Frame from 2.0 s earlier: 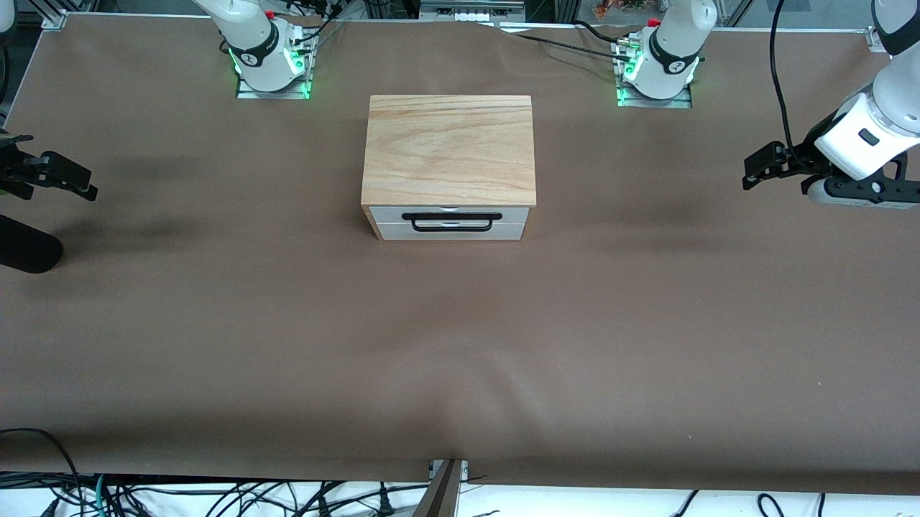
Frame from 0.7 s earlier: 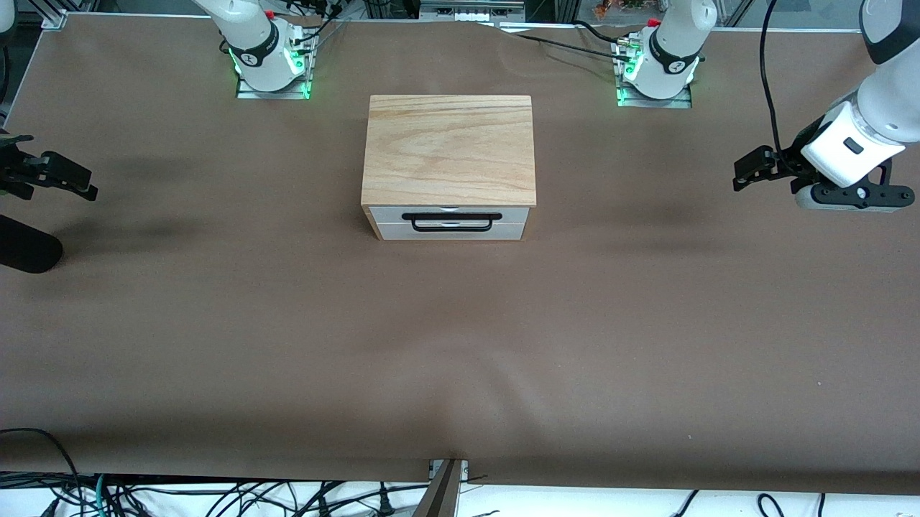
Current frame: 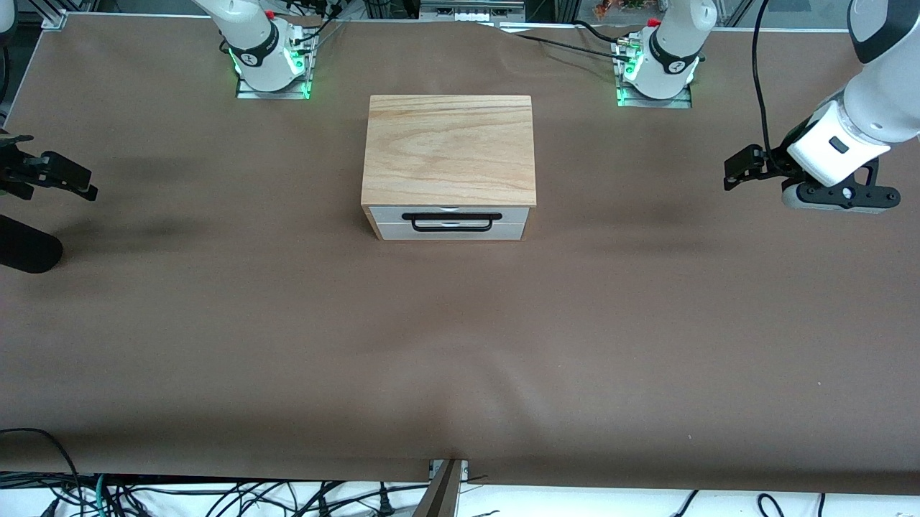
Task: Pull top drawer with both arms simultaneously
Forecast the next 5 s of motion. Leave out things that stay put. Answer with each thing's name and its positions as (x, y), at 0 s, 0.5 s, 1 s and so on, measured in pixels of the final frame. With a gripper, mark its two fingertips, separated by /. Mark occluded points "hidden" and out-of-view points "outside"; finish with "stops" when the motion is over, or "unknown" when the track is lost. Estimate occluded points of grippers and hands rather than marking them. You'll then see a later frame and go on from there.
robot's left gripper: (727, 184)/(780, 188) (725, 181)/(778, 186) (719, 201)/(771, 205) (686, 234)/(732, 238) (626, 245)/(664, 248) (578, 236)/(606, 243) (548, 236)/(565, 250) (512, 222)/(519, 242) (491, 213)/(491, 236) (477, 221)/(476, 235) (475, 223)/(475, 234)
robot's right gripper: (33, 194)/(92, 195) (33, 194)/(92, 195) (48, 201)/(105, 202) (116, 223)/(166, 220) (205, 236)/(236, 230) (265, 247)/(282, 236) (297, 245)/(304, 231) (327, 238)/(330, 224) (367, 250)/(368, 235) (391, 252)/(392, 234) (417, 242)/(417, 221)

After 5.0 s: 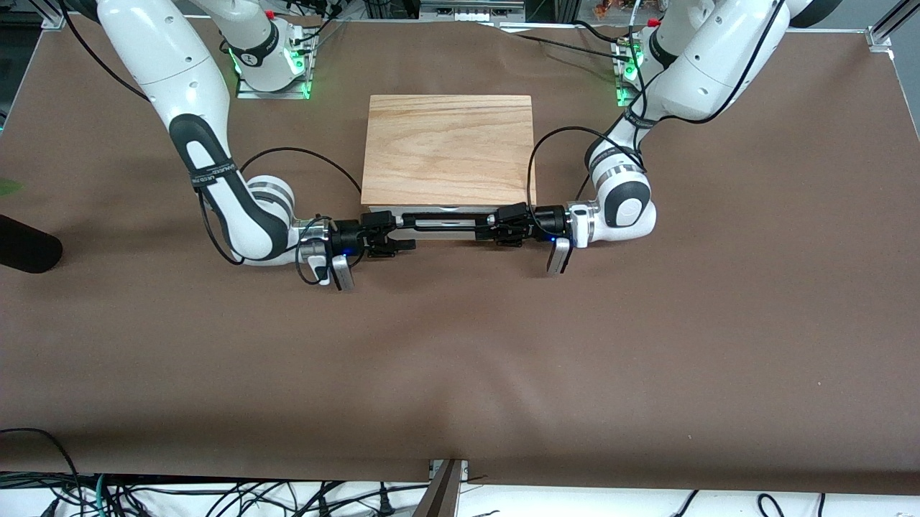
wooden drawer with white front and black handle: (448, 167) (448, 167) (448, 167) (448, 167) (448, 167) (448, 167) (448, 168) (448, 169) (448, 174) (448, 184) (447, 196)
robot's left gripper: (475, 223)/(475, 234) (474, 224)/(474, 232) (475, 224)/(475, 229) (475, 224)/(475, 228) (475, 224)/(475, 228) (475, 224)/(475, 228) (475, 224)/(475, 228) (476, 226)/(476, 229) (476, 233)/(476, 236) (476, 245)/(476, 248) (475, 258)/(476, 260)
robot's right gripper: (417, 242)/(417, 221) (426, 238)/(426, 218) (433, 233)/(432, 223) (437, 229)/(437, 219) (438, 228)/(438, 219) (441, 224)/(441, 219) (441, 224)/(441, 220) (442, 227)/(442, 222) (442, 234)/(442, 230) (441, 245)/(441, 241) (440, 257)/(440, 254)

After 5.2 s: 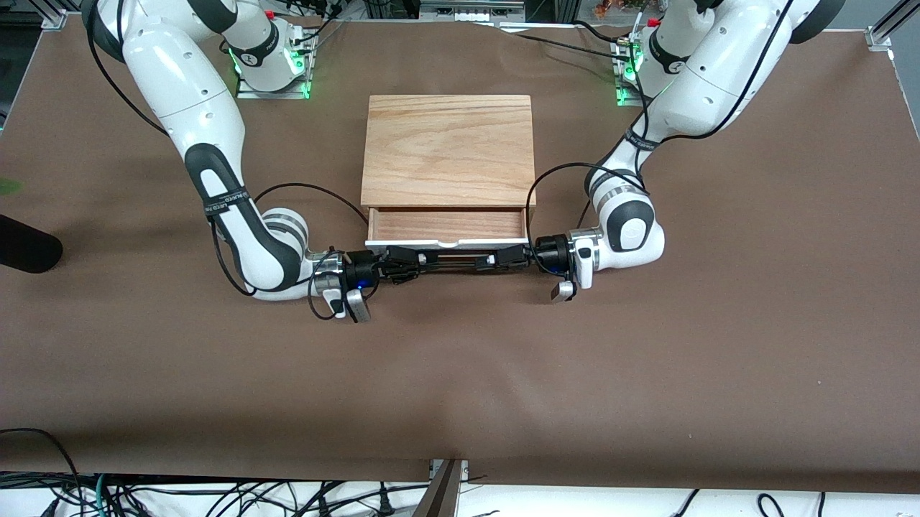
wooden drawer with white front and black handle: (447, 200) (446, 211) (446, 219) (446, 226) (451, 233) stops
robot's left gripper: (475, 263)/(475, 265) (474, 275)/(475, 276) (475, 283)/(475, 284) (475, 291)/(475, 291) (482, 296)/(482, 296) (517, 314)/(516, 312) (536, 305)/(542, 303) (558, 270)/(577, 277) (611, 229)/(644, 241) (683, 217)/(725, 230) (715, 189)/(761, 204)
robot's right gripper: (440, 262)/(440, 258) (439, 274)/(439, 270) (439, 282)/(439, 278) (439, 289)/(439, 285) (395, 333)/(394, 323) (396, 332)/(394, 316) (380, 338)/(384, 320) (353, 338)/(367, 320) (307, 337)/(332, 319) (220, 346)/(259, 327) (111, 342)/(164, 323)

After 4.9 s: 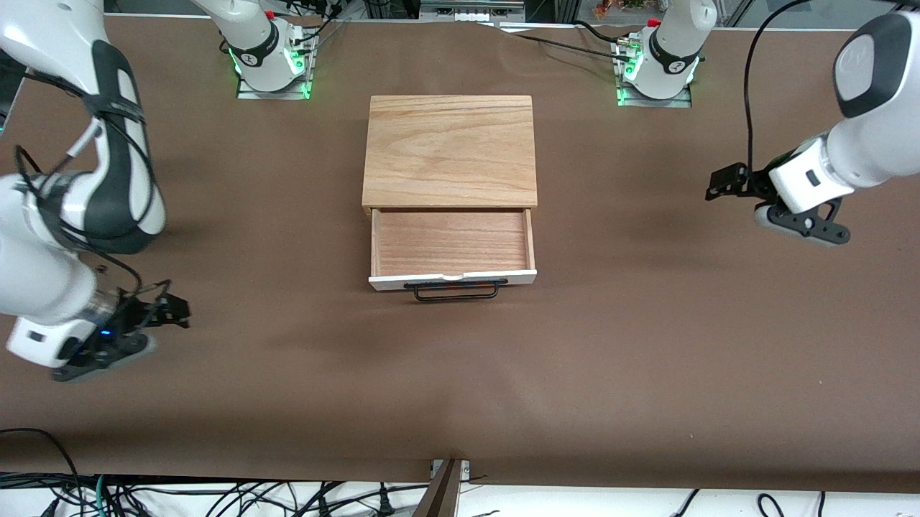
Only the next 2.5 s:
robot's left gripper: (708, 195)/(753, 210) (740, 170)/(793, 179) (750, 161)/(806, 168) stops
robot's right gripper: (132, 344)/(182, 324) (16, 325)/(84, 312) outside/(55, 233) (18, 185)/(78, 190) (27, 179)/(85, 184) (45, 182)/(104, 185)

